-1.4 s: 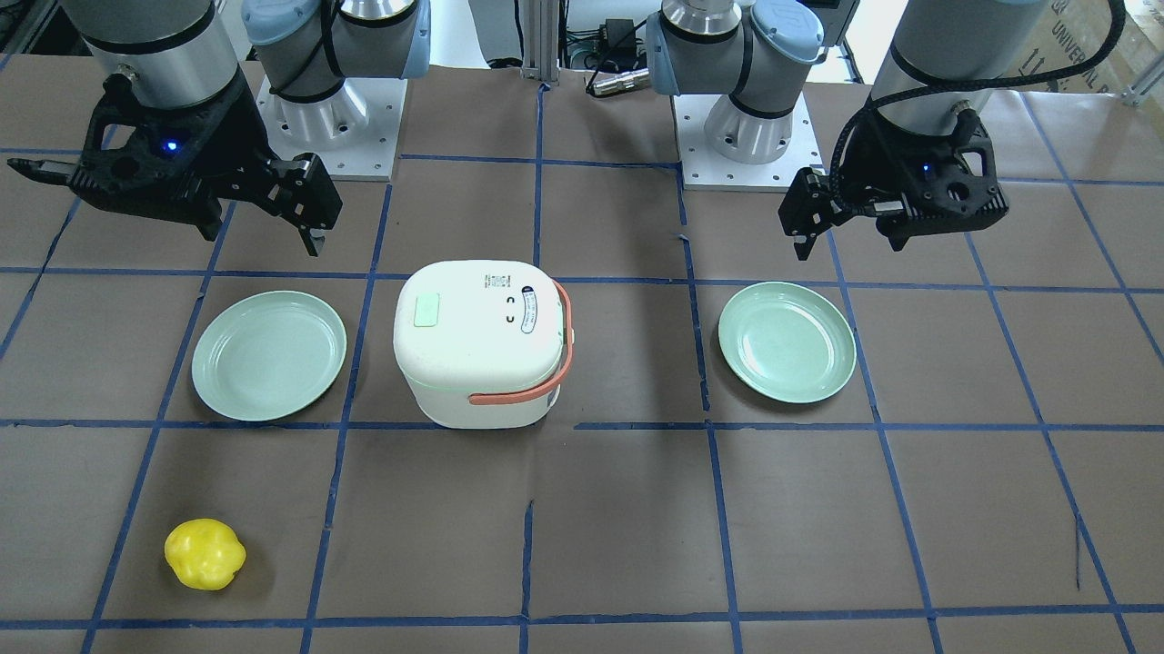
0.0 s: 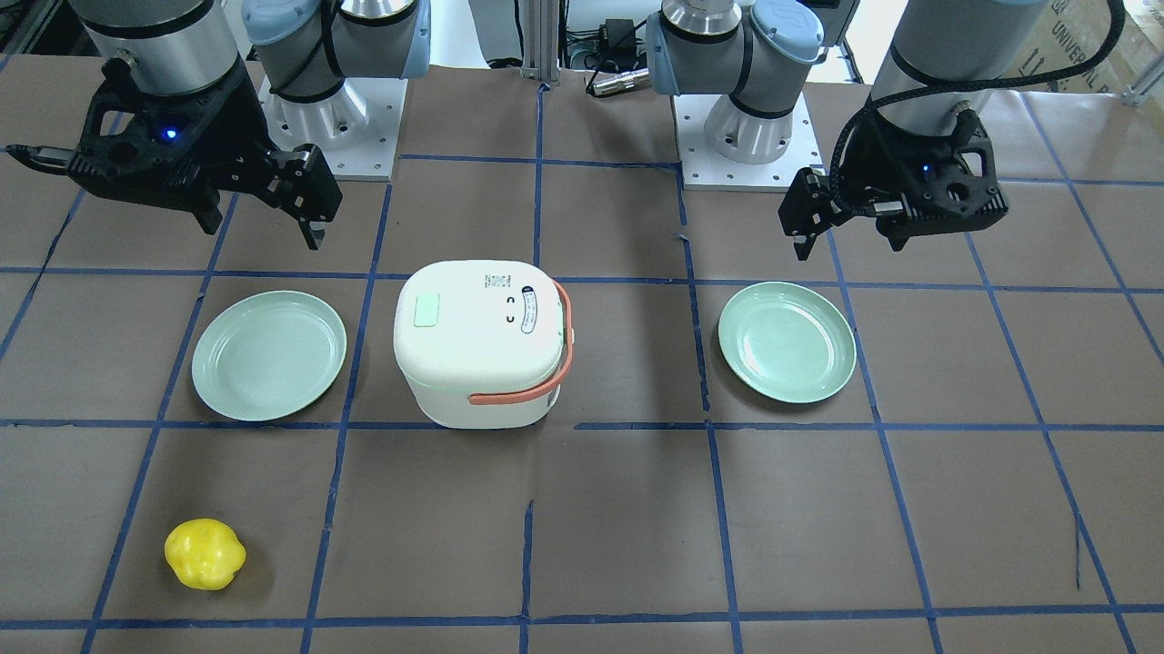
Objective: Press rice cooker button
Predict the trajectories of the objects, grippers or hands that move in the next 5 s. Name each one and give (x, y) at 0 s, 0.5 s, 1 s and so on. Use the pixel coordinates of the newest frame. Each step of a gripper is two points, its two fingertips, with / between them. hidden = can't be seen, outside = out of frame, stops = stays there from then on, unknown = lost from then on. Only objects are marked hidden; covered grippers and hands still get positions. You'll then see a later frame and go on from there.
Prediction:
robot's right gripper: (314, 244)/(219, 229) (326, 241)/(232, 230) (373, 232)/(307, 229) (407, 262)/(396, 261) (418, 289)/(417, 289) (423, 308)/(422, 308) (424, 314)/(423, 313) stops

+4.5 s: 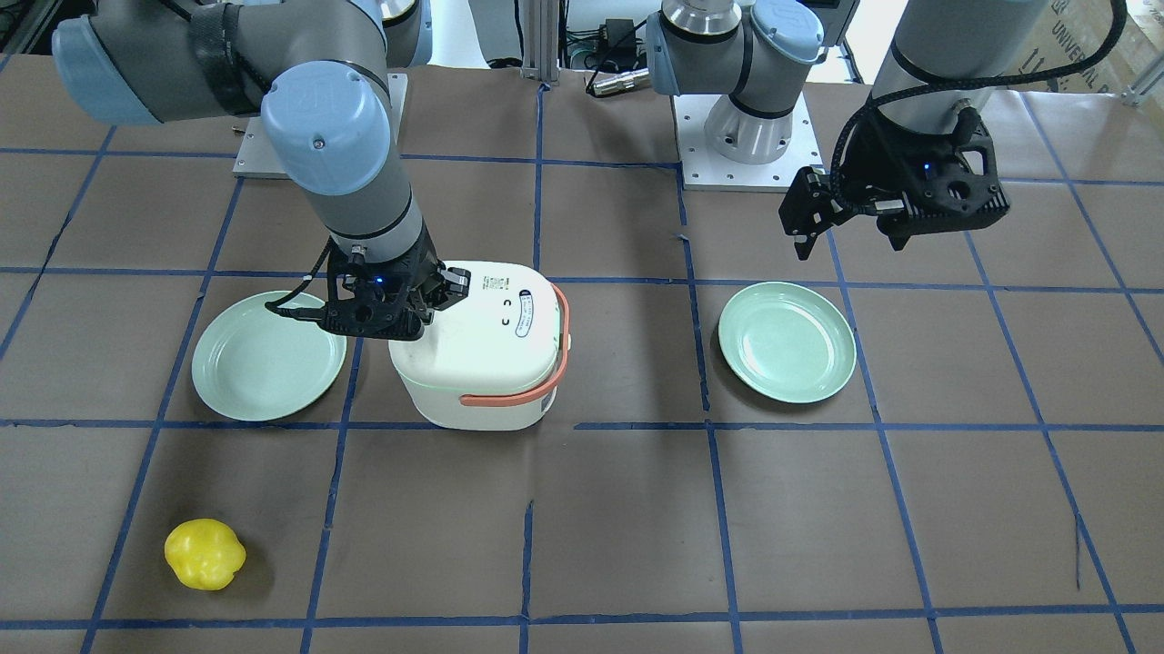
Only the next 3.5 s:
robot's right gripper: (425, 316)/(425, 316) (425, 317)/(419, 316) (384, 261)/(319, 260) (302, 199)/(199, 195) (316, 232)/(222, 227) (333, 244)/(240, 235) stops

